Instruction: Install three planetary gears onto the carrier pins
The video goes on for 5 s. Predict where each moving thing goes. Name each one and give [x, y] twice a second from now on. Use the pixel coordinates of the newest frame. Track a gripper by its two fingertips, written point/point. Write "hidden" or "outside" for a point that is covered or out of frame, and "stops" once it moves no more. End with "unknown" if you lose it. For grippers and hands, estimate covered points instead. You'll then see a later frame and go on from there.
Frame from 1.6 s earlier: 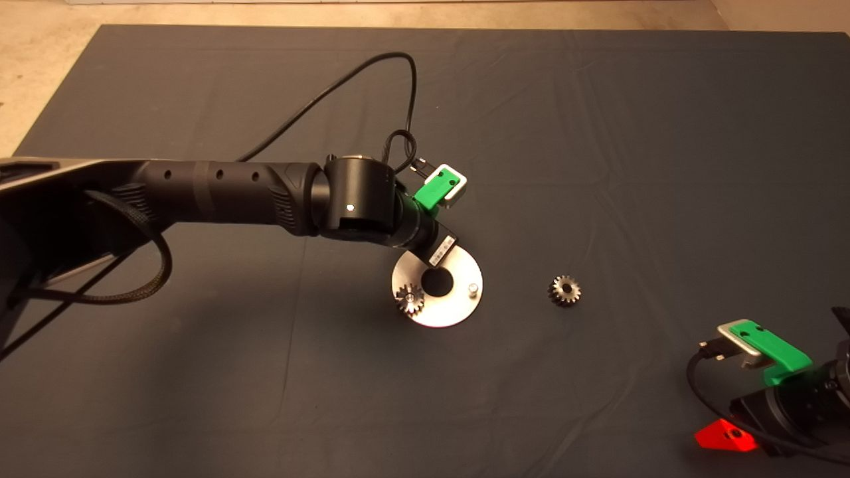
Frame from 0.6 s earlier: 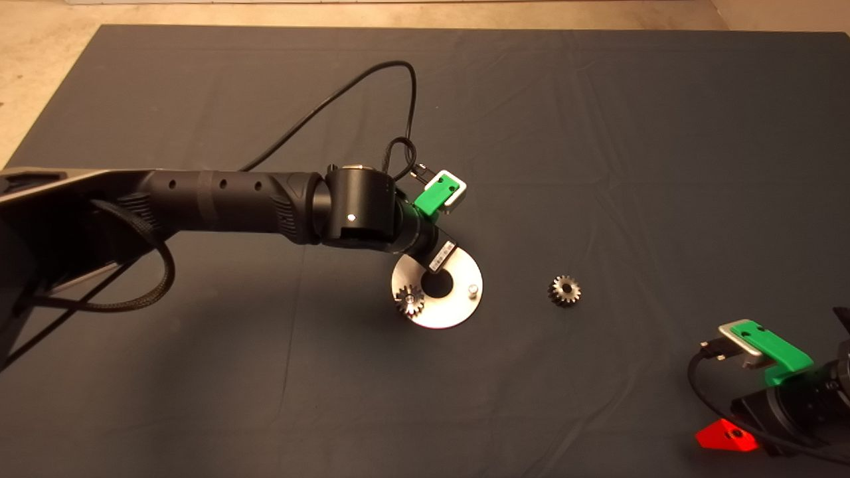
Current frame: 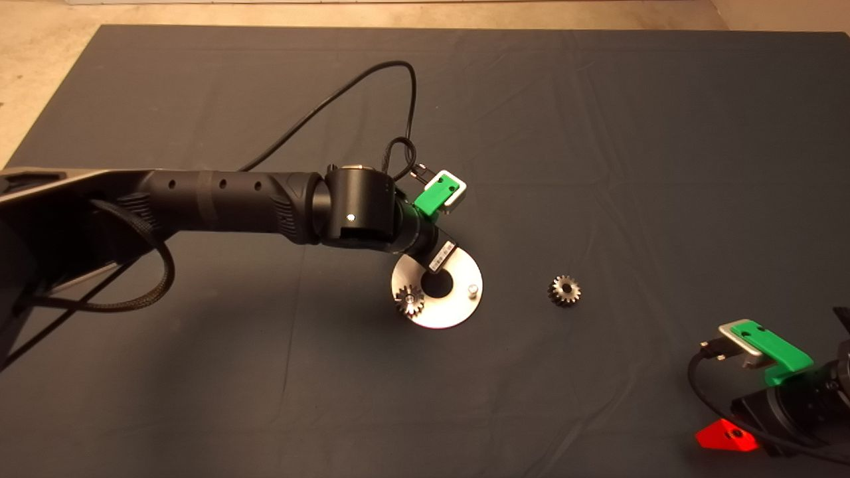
robot's left gripper: [428, 238]/[440, 246] [427, 237]/[440, 247] [426, 237]/[442, 250] [421, 237]/[441, 252] [399, 238]/[425, 258] [349, 271]/[376, 292] [249, 310]/[282, 332] [190, 365]/[230, 383] [189, 349]/[232, 363] [222, 340]/[263, 353] [257, 345]/[297, 356]
robot's right gripper: [705, 439]/[771, 418] [706, 439]/[772, 418] [706, 439]/[772, 418] [707, 439]/[773, 418] [707, 439]/[773, 418] [704, 436]/[768, 415] [676, 421]/[735, 394] [651, 386]/[707, 358] [625, 355]/[679, 323] [613, 335]/[667, 306] [604, 347]/[656, 319]

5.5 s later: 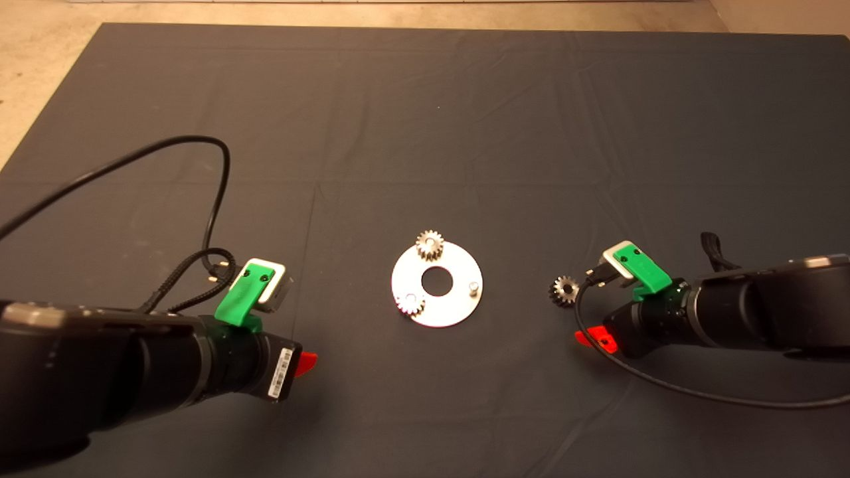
small silver gear: [566, 289] [566, 289] [566, 289] [566, 289] [566, 289] [566, 289] [566, 289] [565, 289] [565, 289] [559, 298] [549, 315]
robot's right gripper: [585, 336]/[636, 308] [564, 320]/[614, 293] [552, 306]/[601, 281] [546, 303]/[591, 280] [549, 301]/[587, 283] [552, 297]/[586, 282] [553, 296]/[579, 283] [553, 294]/[574, 284] [554, 294]/[573, 285] [551, 305]/[568, 295] [541, 321]/[558, 310]

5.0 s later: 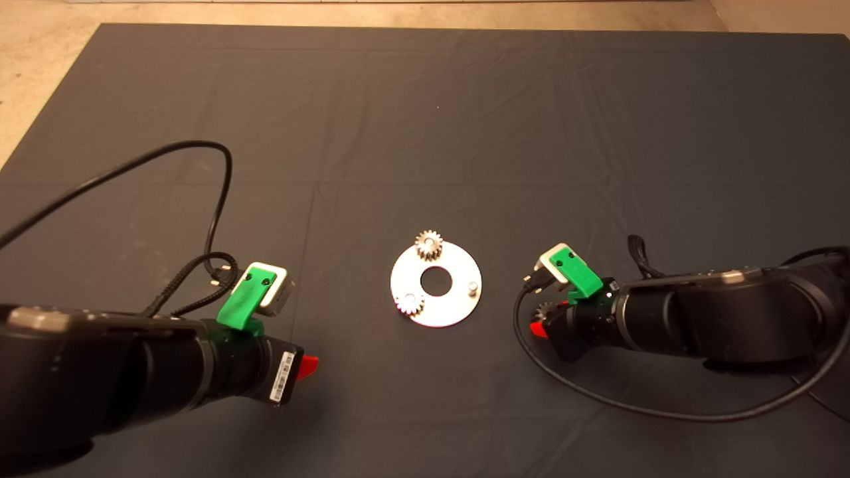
small silver gear: [549, 315] [510, 301] [481, 286] [466, 279] [469, 288] stops
robot's right gripper: [541, 321]/[558, 310] [497, 320]/[513, 306] [470, 297]/[487, 283] [455, 289]/[471, 273] [460, 296]/[475, 280] [464, 293]/[478, 277] [466, 289]/[479, 274] [465, 290]/[478, 274] stops

